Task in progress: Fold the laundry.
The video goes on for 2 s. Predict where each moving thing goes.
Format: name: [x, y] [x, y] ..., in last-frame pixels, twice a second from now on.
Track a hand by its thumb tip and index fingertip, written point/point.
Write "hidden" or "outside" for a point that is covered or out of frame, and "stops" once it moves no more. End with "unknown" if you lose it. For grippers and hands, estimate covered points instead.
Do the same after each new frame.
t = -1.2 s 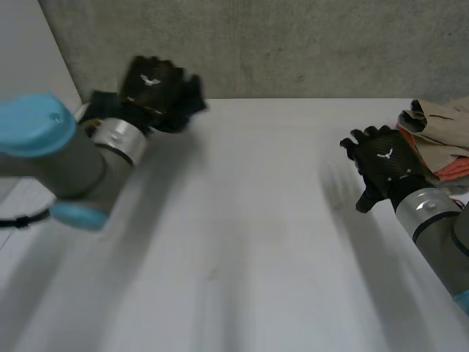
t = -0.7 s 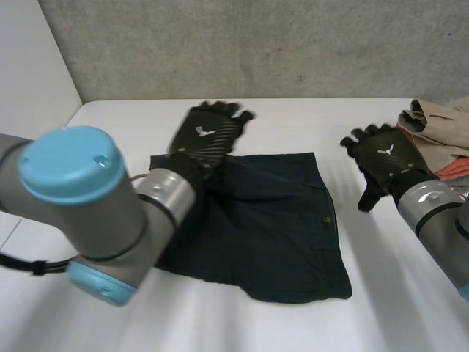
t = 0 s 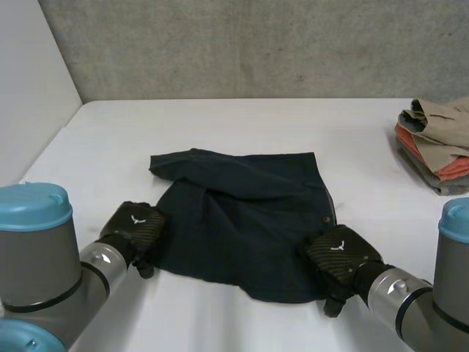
dark green shorts: [247, 222] [245, 218] [245, 206] [249, 213] [247, 221]
left robot hand: [149, 274]/[168, 235] [160, 267]/[174, 241] [163, 254]/[177, 231] [159, 220]/[172, 197] [136, 244]/[152, 219]
right robot hand: [330, 312]/[303, 256] [325, 264]/[309, 238] [327, 239]/[313, 213] [323, 261]/[309, 236] [352, 247]/[330, 221]

